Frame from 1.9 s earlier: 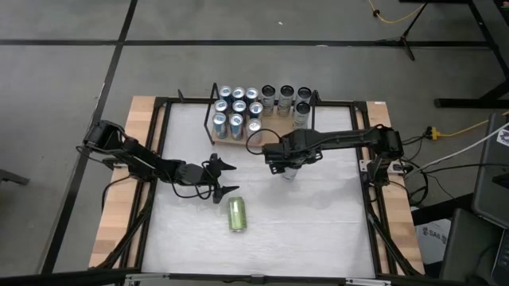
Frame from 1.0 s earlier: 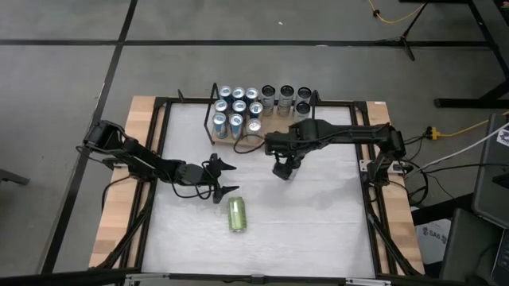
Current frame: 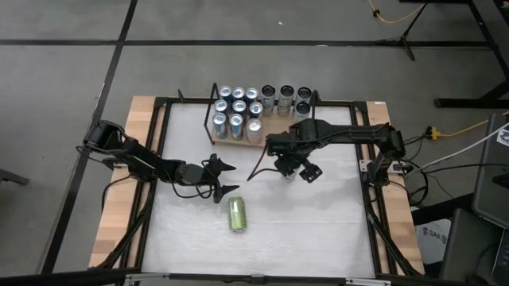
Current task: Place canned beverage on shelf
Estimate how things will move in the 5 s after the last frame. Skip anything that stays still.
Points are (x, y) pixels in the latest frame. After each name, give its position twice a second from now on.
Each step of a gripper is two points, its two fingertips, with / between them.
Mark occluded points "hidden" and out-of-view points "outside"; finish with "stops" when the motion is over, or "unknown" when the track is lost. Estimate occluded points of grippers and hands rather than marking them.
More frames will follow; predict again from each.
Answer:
silver can with black lid: (290, 168) (290, 168) (290, 168) (290, 168) (290, 168) (290, 168) (290, 168) (290, 168) (284, 161) (280, 144) (280, 131)
robot's right gripper: (300, 173)/(286, 156) (303, 172)/(289, 156) (301, 171)/(286, 156) (301, 173)/(287, 158) (299, 172)/(285, 157) (299, 170)/(285, 155) (297, 170)/(287, 159) (297, 169)/(288, 159) (291, 166)/(283, 155) (289, 149)/(283, 136) (293, 127)/(290, 114)

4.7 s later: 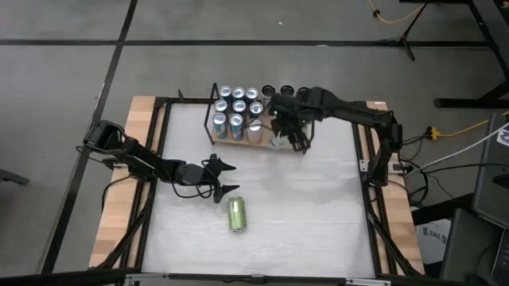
silver can with black lid: (280, 135) (280, 128) (281, 120) (281, 117) stops
robot's right gripper: (289, 139)/(285, 125) (293, 124)/(291, 110) (291, 123)/(288, 110) (288, 120)/(285, 107) (291, 119)/(288, 106) (290, 118)/(287, 106) (290, 118)/(287, 106) (288, 119)/(285, 103) (288, 118)/(285, 102) (289, 116)/(286, 101) (292, 111)/(290, 95)

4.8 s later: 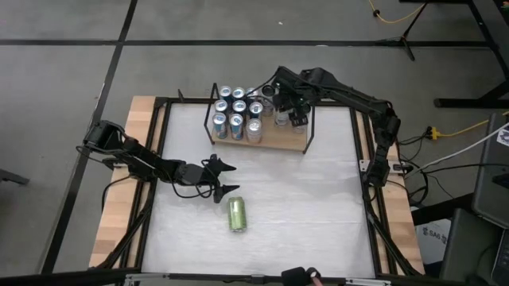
green can: (237, 214) (237, 214) (237, 214) (237, 214) (239, 214) (240, 214) (241, 215) (241, 215) (250, 211) (270, 186) (281, 179)
robot's left gripper: (237, 170)/(240, 186) (241, 169)/(242, 180) (243, 193)/(247, 204) (224, 197)/(238, 199) (230, 212)/(246, 212) (229, 213)/(246, 212) (230, 210)/(247, 210) (234, 208)/(250, 207) (242, 206)/(254, 206) (270, 173)/(279, 182) (288, 160)/(293, 173)
robot's right gripper: (291, 114)/(288, 98) (288, 121)/(286, 104) (293, 149)/(289, 131) (311, 158)/(308, 139) (307, 166)/(304, 148) stops

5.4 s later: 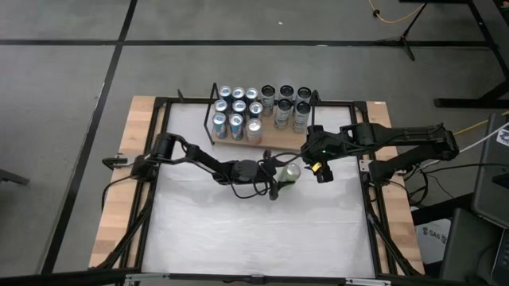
robot's left gripper: (291, 165)/(294, 179) (292, 171)/(293, 186) (293, 172)/(292, 191) (296, 167)/(296, 187) (295, 160)/(293, 177) (296, 166)/(295, 177) (279, 193)/(278, 194) (278, 197)/(278, 197) (280, 187)/(280, 187) (280, 175)/(280, 175) (279, 169)/(279, 169)
robot's right gripper: (305, 167)/(302, 149) (305, 167)/(302, 149) (305, 167)/(302, 149) (305, 167)/(302, 149) (310, 176)/(308, 159) (316, 173)/(317, 156) (307, 177)/(311, 162) (302, 171)/(307, 157) (296, 177)/(301, 163) (296, 184)/(300, 169) (299, 186)/(301, 172)

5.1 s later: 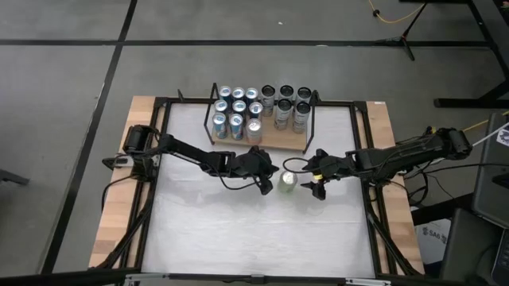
robot's left gripper: (279, 169)/(279, 169) (277, 189)/(277, 189) (278, 182)/(278, 182) (277, 174)/(277, 174) (277, 167)/(277, 167) (253, 148)/(253, 148) (219, 136)/(219, 136) (205, 148)/(205, 148) (198, 150)/(198, 150) (201, 154)/(201, 154) (201, 155)/(201, 155)
robot's right gripper: (300, 185)/(303, 170) (298, 174)/(303, 159) (295, 177)/(299, 162) (294, 185)/(296, 169) (294, 184)/(296, 168) (288, 180)/(290, 164) (285, 180)/(285, 162) (281, 184)/(281, 167) (282, 187)/(281, 169) stops

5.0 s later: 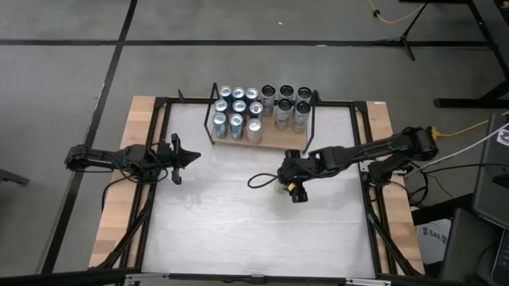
robot's right gripper: (284, 189)/(281, 172) (283, 189)/(281, 172) (283, 188)/(281, 171) (282, 188)/(282, 171) (282, 188)/(281, 171) (282, 190)/(281, 170) (282, 190)/(281, 170) (285, 190)/(280, 171) (286, 191)/(279, 175) (285, 191)/(279, 176) (277, 181)/(273, 165)

